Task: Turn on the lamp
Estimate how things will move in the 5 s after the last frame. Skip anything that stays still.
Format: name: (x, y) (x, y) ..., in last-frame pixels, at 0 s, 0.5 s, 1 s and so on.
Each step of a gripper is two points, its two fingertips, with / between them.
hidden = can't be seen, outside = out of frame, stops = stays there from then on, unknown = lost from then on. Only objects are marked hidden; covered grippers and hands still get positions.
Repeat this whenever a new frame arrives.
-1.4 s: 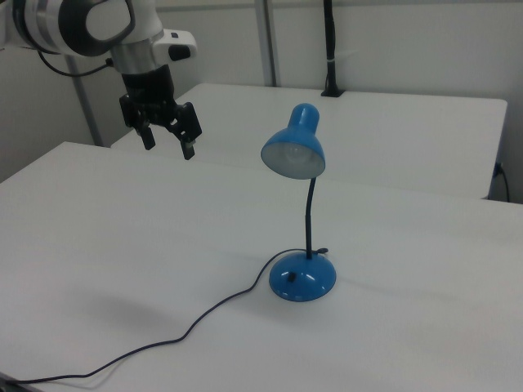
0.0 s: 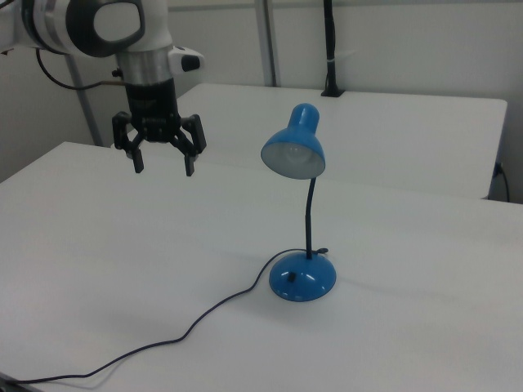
gripper: (190, 175)/(143, 172) (208, 217)/(169, 215) (221, 255)/(220, 255) (252, 275)/(252, 275) (278, 273)/(278, 273) (289, 268)/(288, 268) (292, 268)/(291, 268) (292, 268)/(292, 268) (294, 270)/(294, 270) (297, 272)/(296, 272) (299, 272)/(299, 272)

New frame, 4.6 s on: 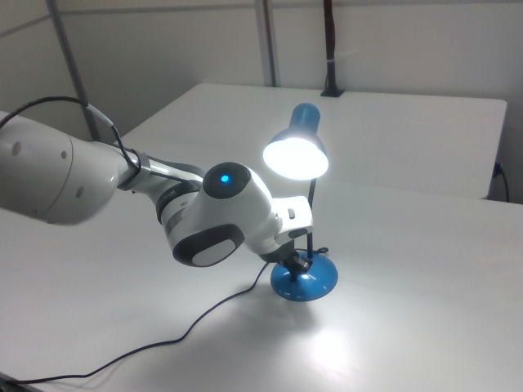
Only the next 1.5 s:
gripper: (298, 272)/(298, 272) (299, 272)/(299, 272) (282, 267)/(264, 259) (258, 267)/(215, 253)

